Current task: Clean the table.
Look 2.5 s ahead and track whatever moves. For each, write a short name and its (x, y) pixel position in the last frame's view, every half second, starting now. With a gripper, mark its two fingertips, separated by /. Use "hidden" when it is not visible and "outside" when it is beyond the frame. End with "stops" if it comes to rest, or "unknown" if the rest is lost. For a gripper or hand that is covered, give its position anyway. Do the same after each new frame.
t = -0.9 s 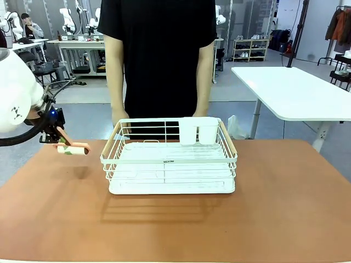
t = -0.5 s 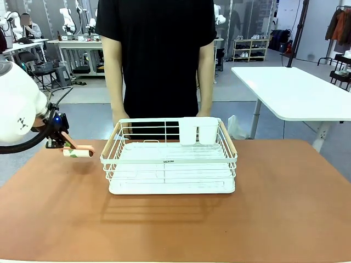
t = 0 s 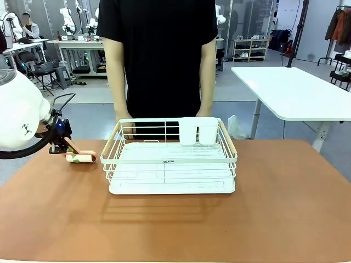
pink lint roller: (80, 152) (79, 153) (78, 156) (77, 161) stops
robot's left gripper: (72, 146)/(70, 150) (72, 137)/(66, 157) (63, 140)/(56, 160) (66, 144)/(59, 164) (60, 144)/(52, 163) (61, 145)/(53, 164)

